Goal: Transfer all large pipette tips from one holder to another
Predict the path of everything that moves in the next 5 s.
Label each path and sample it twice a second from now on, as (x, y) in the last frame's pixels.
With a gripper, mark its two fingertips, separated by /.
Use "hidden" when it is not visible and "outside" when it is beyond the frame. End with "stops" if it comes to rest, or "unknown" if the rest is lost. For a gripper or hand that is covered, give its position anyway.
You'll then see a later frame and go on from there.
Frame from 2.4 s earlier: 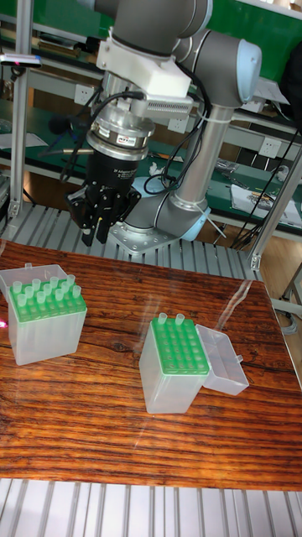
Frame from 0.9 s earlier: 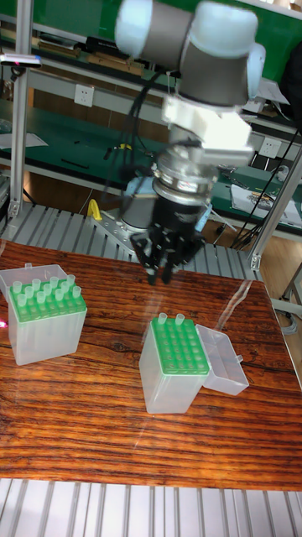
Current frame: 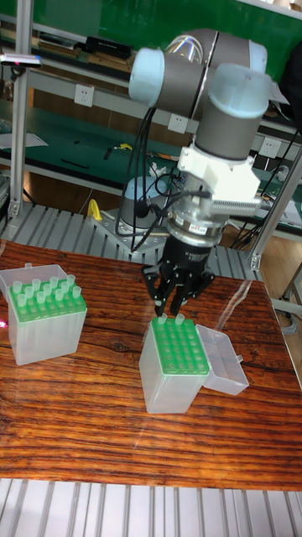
translucent large pipette tip: (157, 337) (157, 337) (157, 337) (157, 337) (157, 337) (157, 337) (157, 337) (157, 335) (157, 327) (157, 319) (158, 307)
translucent large pipette tip: (172, 338) (172, 338) (172, 338) (172, 338) (172, 338) (172, 338) (172, 338) (172, 338) (170, 337) (168, 336) (167, 335)
clear tip box with green rack: (185, 364) (185, 364) (185, 364) (185, 364) (185, 364) (185, 364) (184, 364) (183, 364) (182, 363) (180, 362) (179, 361)
black two-finger gripper: (159, 315)/(174, 314) (158, 316)/(172, 315) (157, 317)/(171, 316) (157, 320)/(170, 319) (158, 322)/(170, 322) (158, 322)/(169, 322) (159, 322)/(169, 322) (159, 320)/(168, 320) (161, 311)/(170, 312) (162, 303)/(171, 303) (163, 289)/(173, 290)

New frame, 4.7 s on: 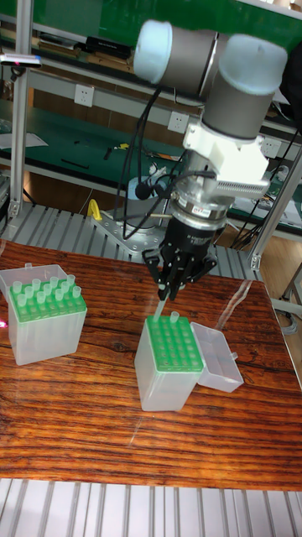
translucent large pipette tip: (157, 316) (159, 301) (160, 286) (162, 271) (151, 270) (140, 269) (128, 268) (86, 273) (43, 279) (41, 277) (39, 275)
clear tip box with green rack: (180, 362) (178, 361) (176, 360) stops
black two-finger gripper: (162, 299)/(172, 300) (164, 283)/(174, 283) (166, 266)/(176, 267) (168, 250)/(178, 251) (156, 247)/(166, 248) (143, 244)/(154, 245) (131, 242)/(142, 242) (88, 247)/(100, 247) (45, 252)/(57, 252) (42, 252)/(54, 251) (39, 251)/(51, 250)

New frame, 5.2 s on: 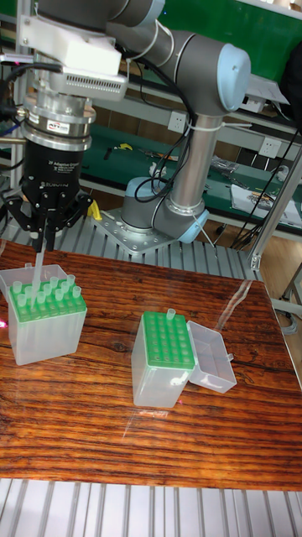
translucent large pipette tip: (38, 275) (40, 276) (36, 301) (32, 326) (32, 328) stops
black two-finger gripper: (38, 251)/(50, 250) (40, 252)/(51, 250) (40, 252)/(53, 251) (41, 253)/(55, 251) (46, 256)/(62, 255) (67, 265)/(82, 264) (97, 277)/(109, 276) (127, 289)/(137, 288) (150, 297)/(160, 296) (171, 303)/(183, 303) (181, 308)/(195, 308)

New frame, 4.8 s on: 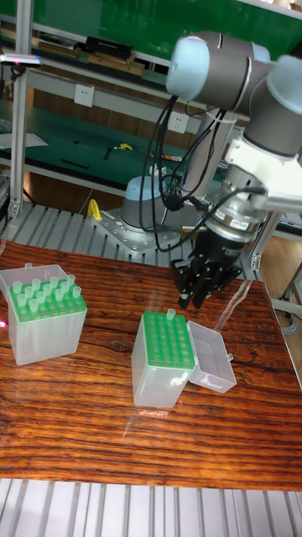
translucent large pipette tip: (164, 333) (164, 333) (164, 333) (164, 333) (164, 333) (164, 333) (165, 332) (166, 330) (177, 315) (187, 303) (185, 290)
black two-finger gripper: (183, 307)/(197, 307) (178, 309)/(192, 309) (173, 311)/(187, 311) (168, 313)/(182, 312) (167, 315)/(180, 315) (166, 317)/(177, 317) (167, 318)/(176, 317) (169, 315)/(177, 315) (183, 297)/(192, 298) (194, 283)/(203, 284) (192, 269)/(201, 270)

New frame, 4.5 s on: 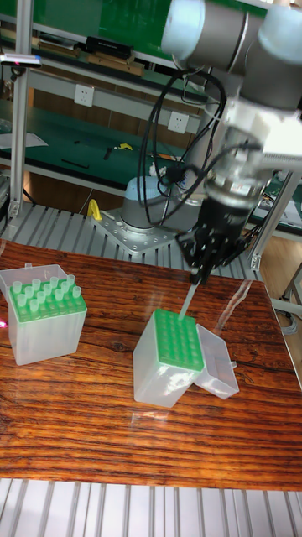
translucent large pipette tip: (187, 303) (185, 290) (183, 278) (175, 269) (166, 260) (134, 257) (104, 256) (75, 260) (65, 266) (60, 271) (59, 273)
black two-finger gripper: (194, 283)/(203, 284) (192, 269)/(201, 270) (190, 256)/(199, 256) (182, 245)/(191, 246) (172, 236)/(181, 236) (139, 232)/(149, 232) (107, 229)/(117, 229) (78, 232)/(88, 233) (68, 238)/(78, 239) (63, 243)/(74, 243) (63, 245)/(73, 245)

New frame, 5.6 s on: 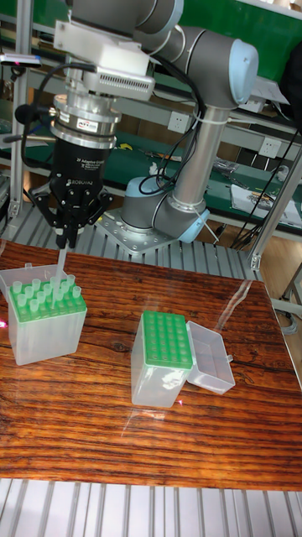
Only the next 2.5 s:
translucent large pipette tip: (59, 276) (55, 296) (51, 317) (50, 325) stops
black two-finger gripper: (62, 248)/(72, 247) (67, 249)/(75, 248) (72, 250)/(78, 250) (97, 275)/(103, 275) (136, 317)/(141, 317) (160, 342)/(165, 343)

